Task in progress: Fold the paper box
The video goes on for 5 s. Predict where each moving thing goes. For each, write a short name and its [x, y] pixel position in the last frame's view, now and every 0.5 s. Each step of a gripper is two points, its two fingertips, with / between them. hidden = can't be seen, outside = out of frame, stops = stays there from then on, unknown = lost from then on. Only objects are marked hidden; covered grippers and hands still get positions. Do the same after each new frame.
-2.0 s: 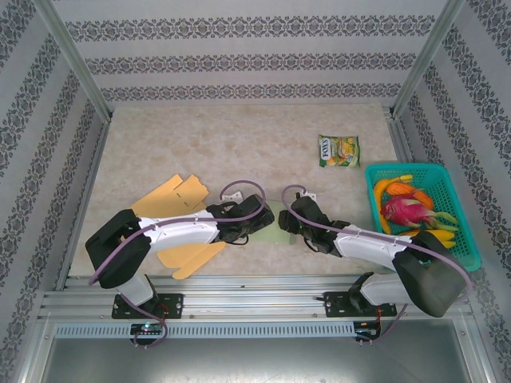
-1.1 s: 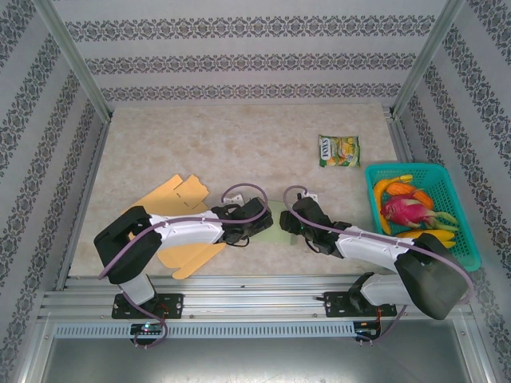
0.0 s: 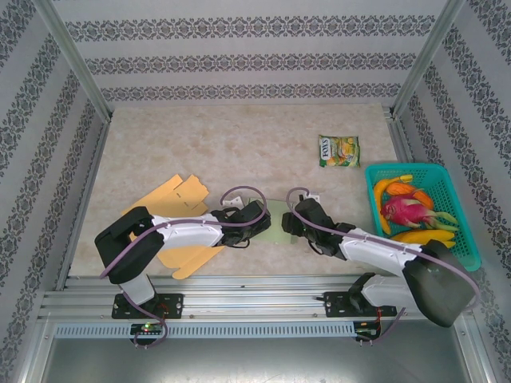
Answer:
pale green paper box: [269, 220] [269, 219] [269, 219] [269, 219] [269, 218] [268, 217] [267, 217] [267, 216] [268, 213] stops
robot's left gripper: [243, 231]/[262, 221] [243, 230]/[261, 220] [243, 229]/[262, 219] [243, 229]/[262, 219] [243, 229]/[261, 219] [243, 229]/[261, 219] [243, 229]/[261, 219] [242, 228]/[261, 218] [244, 227]/[263, 217] [245, 223]/[264, 213] [248, 222]/[272, 216]
robot's right gripper: [287, 218]/[302, 219] [291, 231]/[304, 231] [291, 237]/[302, 238] [287, 236]/[297, 237] [283, 235]/[291, 235] [283, 234]/[290, 234] [284, 233]/[291, 233] [286, 232]/[291, 231] [286, 231]/[292, 230] [285, 220]/[292, 219] [296, 210]/[300, 211]

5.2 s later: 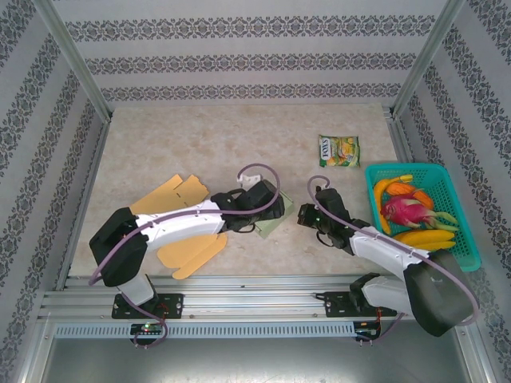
robot's left gripper: [251, 208]/[276, 205] [250, 186]/[272, 187] [268, 193]/[288, 195] [267, 195]/[288, 197] [246, 192]/[269, 191] [240, 216]/[262, 215] [250, 221]/[273, 220] [248, 210]/[271, 207] [226, 210]/[250, 204] [238, 223]/[260, 217] [252, 215]/[269, 211]
robot's right gripper: [302, 211]/[302, 211] [298, 215]/[298, 215] [295, 212]/[295, 212] [294, 210]/[294, 210] [298, 213]/[298, 213] [290, 246]/[290, 246] [278, 241]/[278, 241] [272, 238]/[272, 238] [287, 215]/[304, 216] [280, 195]/[297, 194] [283, 196]/[296, 196]

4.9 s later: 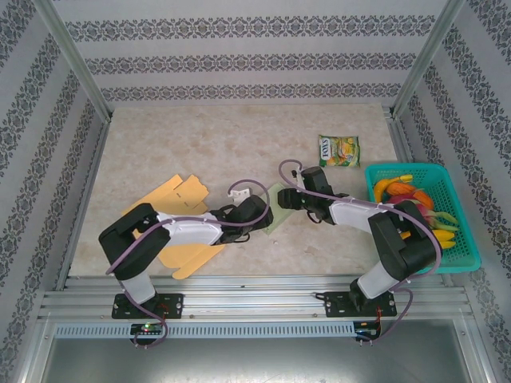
pale green paper box: [274, 208] [281, 188] [284, 169] [285, 162] stops
robot's left gripper: [250, 218]/[267, 213] [258, 180]/[275, 177] [261, 155]/[277, 150] [260, 160]/[279, 154] [248, 155]/[271, 149] [208, 176]/[233, 168] [143, 229]/[166, 212] [112, 248]/[134, 226] [117, 262]/[130, 238] [120, 241]/[130, 218] [126, 245]/[137, 222]
robot's right gripper: [280, 197]/[294, 196] [289, 184]/[302, 186] [291, 164]/[304, 167] [294, 157]/[308, 162] [303, 155]/[319, 161] [293, 178]/[310, 180] [265, 221]/[281, 214] [282, 225]/[299, 217] [285, 231]/[302, 222] stops

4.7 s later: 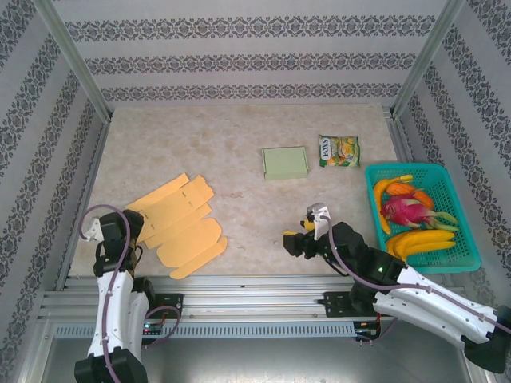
orange paper box blank: [177, 224] [177, 224] [184, 218] [203, 207] [235, 222] [248, 204] [248, 202] [249, 202] [250, 203] [249, 205] [254, 205]
robot's left gripper: [121, 239]/[131, 217] [126, 242]/[137, 219] [134, 226]/[135, 223] [155, 205]/[155, 205] [191, 206]/[191, 206] [206, 186]/[206, 186] [209, 183]/[210, 184] [207, 185]/[207, 185] [207, 186]/[207, 187] [206, 187]/[206, 187] [198, 183]/[207, 187]
robot's right gripper: [284, 233]/[301, 224] [282, 233]/[300, 224] [282, 234]/[299, 224] [281, 234]/[298, 224] [281, 232]/[298, 223] [279, 217]/[297, 204] [271, 185]/[277, 165] [279, 166]/[281, 146] [273, 169]/[274, 151] [270, 173]/[269, 164] [272, 171]/[272, 171]

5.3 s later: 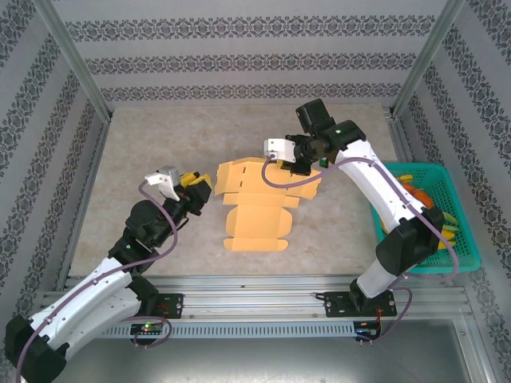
orange paper box blank: [262, 203] [272, 210] [270, 213] [268, 217] [265, 221] [261, 224] [261, 225] [261, 224] stops
robot's left gripper: [199, 174]/[209, 176] [231, 187]/[237, 188] [233, 182]/[240, 183] [249, 189]/[255, 190] [241, 189]/[248, 190] [222, 188]/[230, 188] [222, 213]/[229, 213] [220, 217]/[229, 217] [222, 218]/[232, 218] [234, 216]/[244, 214] [241, 215]/[250, 213]
robot's right gripper: [281, 164]/[281, 164] [287, 172]/[287, 172] [288, 178]/[288, 178] [282, 178]/[282, 178] [275, 185]/[275, 185] [275, 188]/[275, 188] [278, 189]/[278, 189] [278, 189]/[278, 189] [278, 189]/[278, 189] [279, 187]/[279, 187] [281, 191]/[281, 191]

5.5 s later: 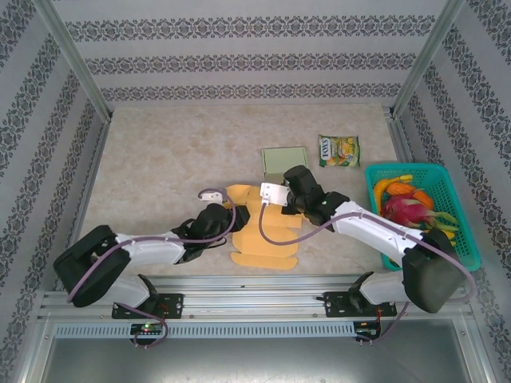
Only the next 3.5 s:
orange paper box blank: [267, 225] [265, 224] [265, 224] [268, 229] [267, 226] [262, 219] stops
robot's left gripper: [236, 212]/[247, 210] [205, 213]/[216, 213] [188, 222]/[201, 222] [197, 224]/[210, 225] [213, 220]/[224, 223] [220, 215]/[231, 217] stops
robot's right gripper: [281, 191]/[281, 191] [273, 189]/[273, 189] [263, 195]/[263, 195] [266, 203]/[266, 203] [266, 200]/[266, 200] [261, 195]/[261, 195] stops

